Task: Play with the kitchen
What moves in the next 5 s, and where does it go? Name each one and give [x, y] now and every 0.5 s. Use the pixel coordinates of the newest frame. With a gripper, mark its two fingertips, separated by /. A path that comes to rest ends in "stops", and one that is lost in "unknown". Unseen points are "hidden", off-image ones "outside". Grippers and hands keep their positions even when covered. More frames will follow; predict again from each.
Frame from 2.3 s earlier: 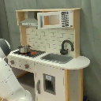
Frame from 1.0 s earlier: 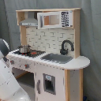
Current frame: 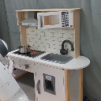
gripper: [16, 70]/[15, 75] [16, 67]/[16, 72] [14, 64]/[15, 69] [12, 62]/[14, 66] [12, 59]/[14, 64] [12, 60]/[14, 65] [13, 63]/[16, 67] [14, 63]/[18, 68] [15, 62]/[19, 66] [16, 62]/[21, 65] [18, 62]/[24, 65]

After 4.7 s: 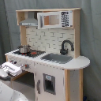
gripper: [16, 62]/[22, 65] [19, 63]/[25, 65] [22, 63]/[28, 66] [22, 64]/[29, 66] [22, 64]/[29, 67] [23, 64]/[30, 67] [23, 64]/[31, 67] [23, 64]/[30, 67] [22, 64]/[30, 66] [24, 65]/[28, 66] [27, 65]/[27, 65]

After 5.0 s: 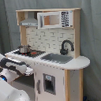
gripper: [27, 65]/[27, 65] [27, 66]/[27, 66] [27, 66]/[27, 66] [27, 66]/[27, 66] [27, 66]/[27, 66] [27, 66]/[27, 66] [27, 66]/[27, 66] [26, 64]/[27, 68] [24, 63]/[27, 72] [21, 64]/[25, 72] [19, 61]/[24, 70]

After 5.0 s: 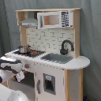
gripper: [19, 61]/[24, 70] [17, 58]/[22, 65] [16, 53]/[22, 60] [15, 47]/[22, 54] [15, 42]/[22, 50] [15, 39]/[21, 47] [16, 36]/[21, 44] [15, 32]/[21, 40] [15, 28]/[22, 36] [16, 25]/[22, 33] [17, 22]/[23, 31]

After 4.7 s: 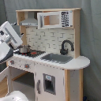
gripper: [17, 24]/[23, 33] [17, 22]/[24, 31] [18, 20]/[24, 29] [19, 18]/[25, 28] [20, 16]/[26, 27] [22, 15]/[27, 26] [24, 14]/[29, 26] [28, 14]/[31, 26] [37, 13]/[39, 26] [44, 14]/[46, 27] [49, 15]/[51, 28]

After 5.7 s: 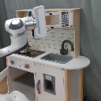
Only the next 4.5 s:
gripper: [52, 15]/[54, 28] [54, 22]/[54, 22] [56, 22]/[56, 22] [58, 23]/[58, 23] [57, 24]/[57, 24] [53, 23]/[53, 23] [48, 22]/[48, 22] [47, 21]/[47, 21] [46, 20]/[46, 20] [46, 19]/[46, 19]

